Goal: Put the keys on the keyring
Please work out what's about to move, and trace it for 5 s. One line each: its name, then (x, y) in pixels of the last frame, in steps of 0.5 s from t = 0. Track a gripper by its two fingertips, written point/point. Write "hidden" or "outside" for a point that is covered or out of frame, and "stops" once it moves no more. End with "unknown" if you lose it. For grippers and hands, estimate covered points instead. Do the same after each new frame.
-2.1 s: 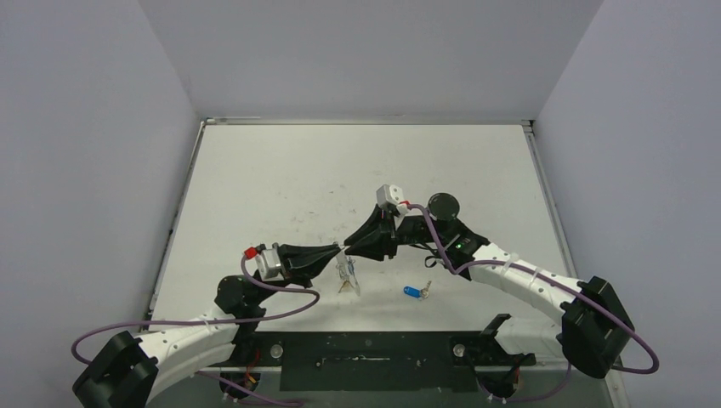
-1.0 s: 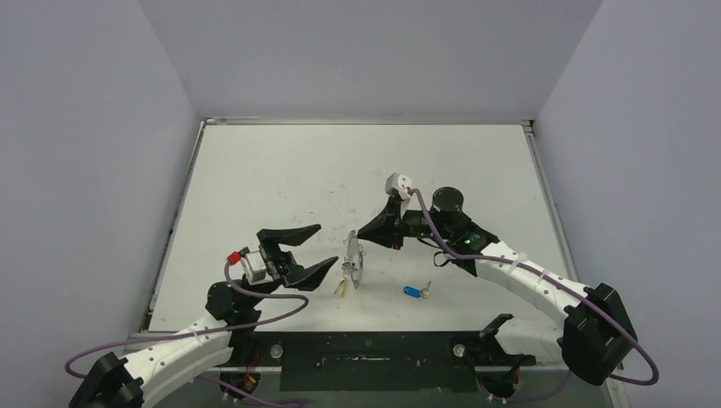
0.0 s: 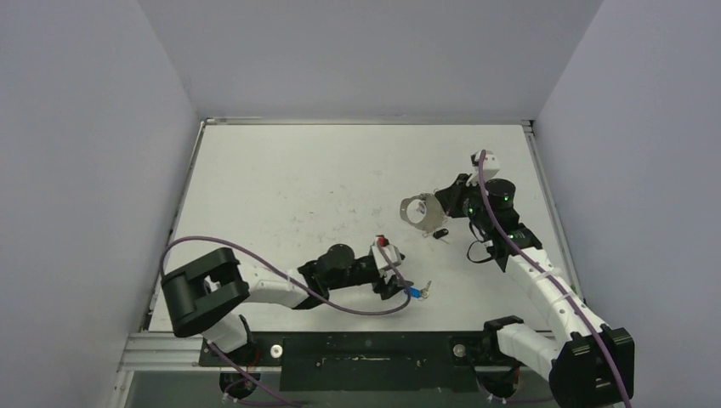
metal keyring with plate and keys: (424, 213) (427, 215) (427, 215) (426, 217) (426, 218) (426, 219) (425, 219) (425, 219) (425, 219) (420, 221) (407, 229)
robot's left gripper: (405, 258)/(413, 281) (425, 274)/(431, 298) (423, 286)/(425, 295) (414, 290)/(414, 292) (404, 283)/(406, 292) (411, 289)/(412, 303) (409, 285)/(411, 297) (411, 285)/(411, 295) (413, 286)/(413, 292) (407, 285)/(407, 287) (379, 263)/(380, 265)

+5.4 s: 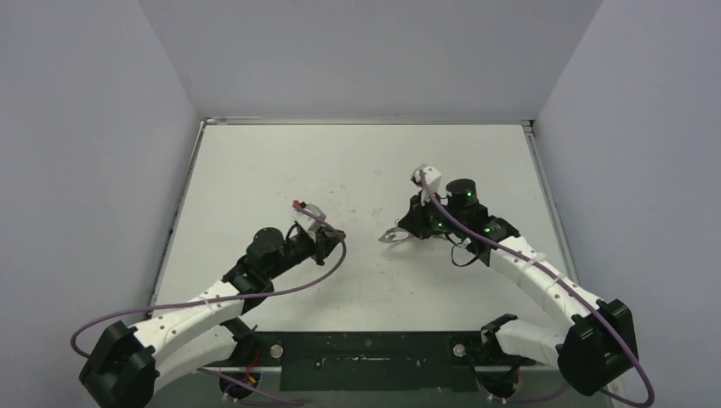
metal keyring with plate and keys: (397, 234) (377, 252) (364, 266) stops
robot's left gripper: (344, 233)/(346, 234) (335, 243)/(336, 245) (348, 260)/(349, 262) (353, 257)/(354, 259) (359, 256)/(359, 258) (362, 252)/(362, 254) (357, 248)/(358, 249) (359, 251)/(360, 252) (360, 248)/(360, 250) (357, 245)/(357, 247) (354, 245)/(355, 247)
robot's right gripper: (399, 223)/(401, 221) (374, 256)/(374, 254) (369, 255)/(370, 253) (366, 252)/(366, 250) stops

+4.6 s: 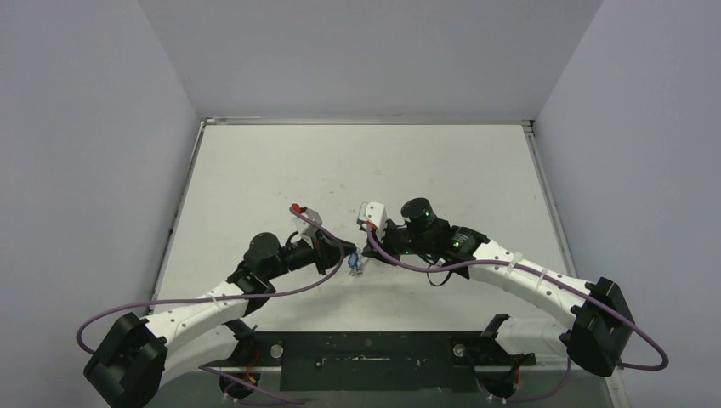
key with blue tag: (354, 260) (357, 260) (368, 279) (358, 275) (361, 268) (363, 265) (362, 265) (360, 266) (354, 260) (348, 259) (347, 260)
robot's left gripper: (355, 245)/(356, 246) (354, 246)/(355, 247) (346, 239)/(356, 258) (353, 251)/(357, 267) (354, 251)/(357, 261) (346, 239)/(351, 253) (354, 246)/(357, 253) (358, 248)/(359, 250) (354, 245)/(355, 247) (347, 249)/(347, 251) (345, 257)/(346, 259)

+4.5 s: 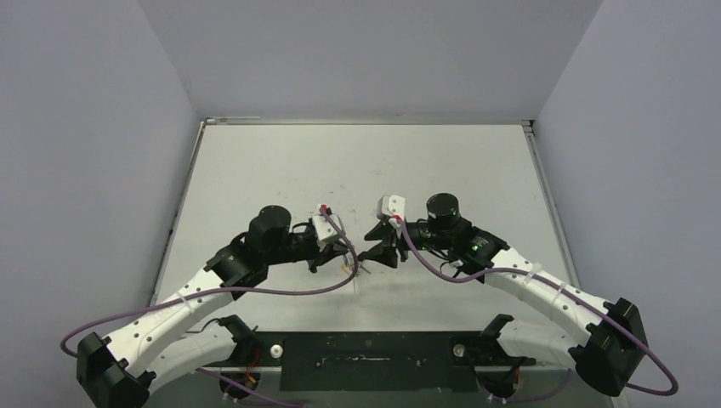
robot's left gripper: (348, 247)/(348, 250) (345, 257)/(346, 259) (344, 256)/(345, 259) (341, 253)/(345, 263) (340, 257)/(345, 268) (345, 254)/(346, 256) (346, 254)/(347, 257) (345, 255)/(349, 270) (336, 249)/(343, 263) stops
robot's right gripper: (362, 254)/(364, 238) (350, 258)/(350, 247) stops

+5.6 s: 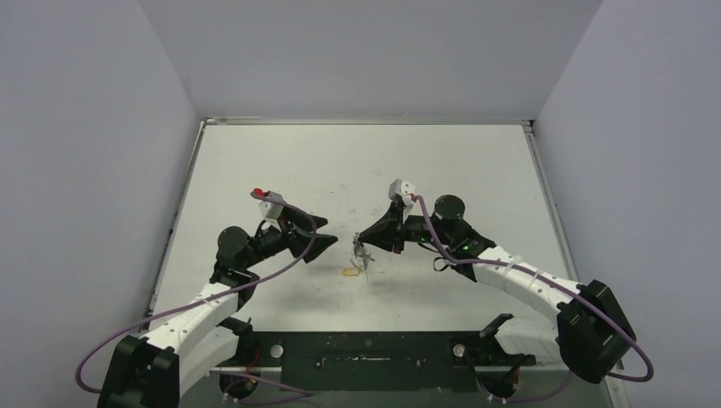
metal keyring with plate and keys: (359, 257) (354, 247) (350, 235) (348, 231) (355, 228) (351, 230) (350, 234) (350, 239) (349, 245) (347, 251) (347, 252)
key with blue tag: (360, 252) (352, 237) (346, 224) (346, 223) (354, 222) (349, 224) (349, 228) (349, 232) (349, 239) (348, 245) (347, 246)
robot's left gripper: (328, 220)/(337, 236) (317, 210)/(333, 224) (302, 219)/(326, 223) (302, 225)/(327, 222) (311, 227)/(329, 227) (327, 208)/(341, 226) (336, 202)/(347, 222) (324, 198)/(335, 220) (339, 210)/(343, 224) (345, 221)/(345, 223) (341, 217)/(342, 227)
robot's right gripper: (359, 237)/(359, 235) (350, 216)/(350, 215) (348, 208)/(349, 207) (347, 198)/(348, 197) (352, 201)/(353, 200) (348, 200)/(348, 199) (348, 207)/(348, 206) (349, 210)/(349, 208) (346, 220)/(346, 218) stops

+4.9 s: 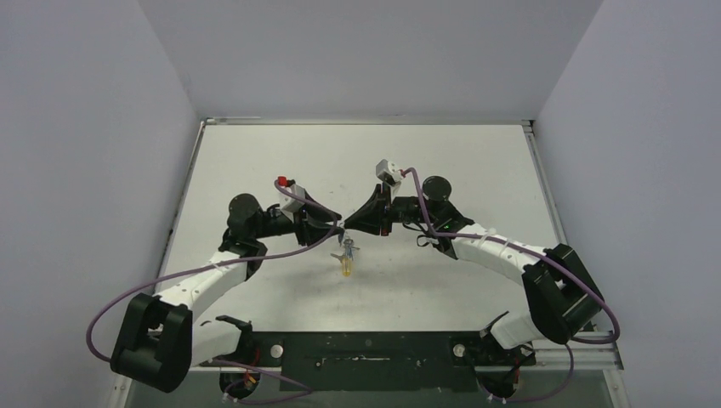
key with blue tag: (348, 247) (347, 245) (347, 243) (333, 233) stops

